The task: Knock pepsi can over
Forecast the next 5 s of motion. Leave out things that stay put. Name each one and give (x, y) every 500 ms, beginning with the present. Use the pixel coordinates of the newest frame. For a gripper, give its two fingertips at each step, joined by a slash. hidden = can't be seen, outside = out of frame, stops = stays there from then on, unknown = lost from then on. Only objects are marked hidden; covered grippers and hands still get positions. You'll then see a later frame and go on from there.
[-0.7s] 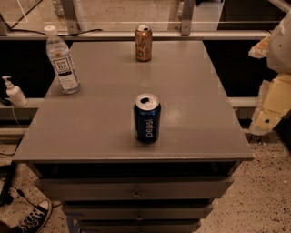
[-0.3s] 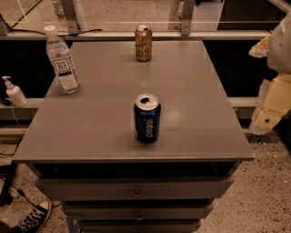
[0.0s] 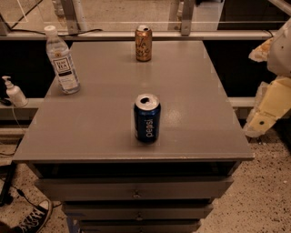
blue pepsi can: (147, 119) (147, 119) (147, 119) (147, 119) (147, 119) (147, 119) (147, 119) (147, 119) (147, 119) (145, 113) (142, 94)
robot gripper: (247, 133)/(250, 56) (215, 128)/(237, 61) (196, 124)/(227, 62) (185, 122)/(219, 60) (173, 120)/(210, 58) (170, 141)/(201, 78) (161, 146)/(192, 86) (152, 143)/(184, 89) (145, 137)/(181, 89) (135, 122)/(173, 78) (125, 102)/(165, 63)

